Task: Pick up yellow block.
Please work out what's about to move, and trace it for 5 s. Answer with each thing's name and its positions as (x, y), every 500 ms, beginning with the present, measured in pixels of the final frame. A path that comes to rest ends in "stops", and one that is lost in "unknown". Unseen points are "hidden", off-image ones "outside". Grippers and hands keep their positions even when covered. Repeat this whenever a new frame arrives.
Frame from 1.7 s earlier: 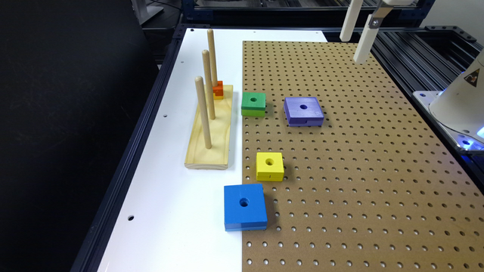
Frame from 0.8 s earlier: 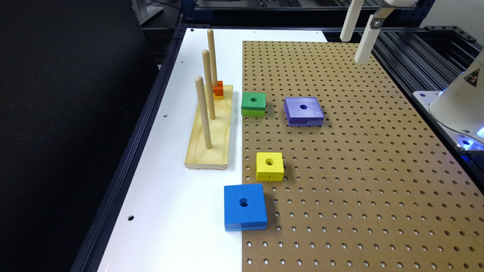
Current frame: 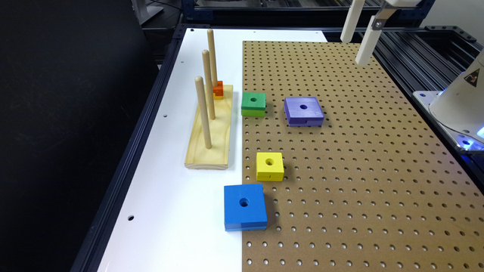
gripper: (351, 50) (349, 49) (342, 53) (335, 55) (332, 58) (325, 60) (311, 65) (310, 73) (305, 78) (300, 81) (304, 89)

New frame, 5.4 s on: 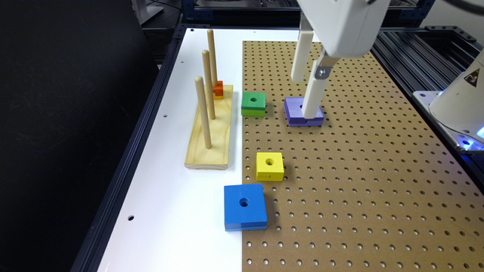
gripper: (302, 94) (292, 113) (288, 128) (283, 127) (278, 141) (276, 151) (272, 154) (272, 155) (271, 163) stops

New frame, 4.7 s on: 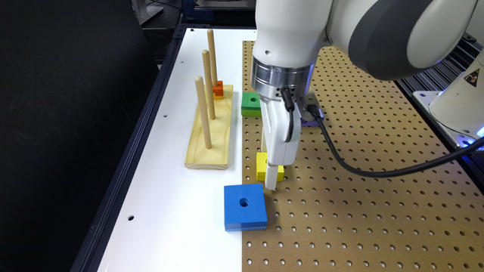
yellow block: (270, 166) (270, 166) (270, 166) (270, 167) (271, 167) (271, 161) (276, 153) (280, 141) (284, 129) (291, 110) (299, 89)
gripper: (268, 162) (267, 162) (265, 166) (265, 166) (265, 165) (265, 162) (269, 154) (274, 141) (279, 123) (281, 113) (290, 93)

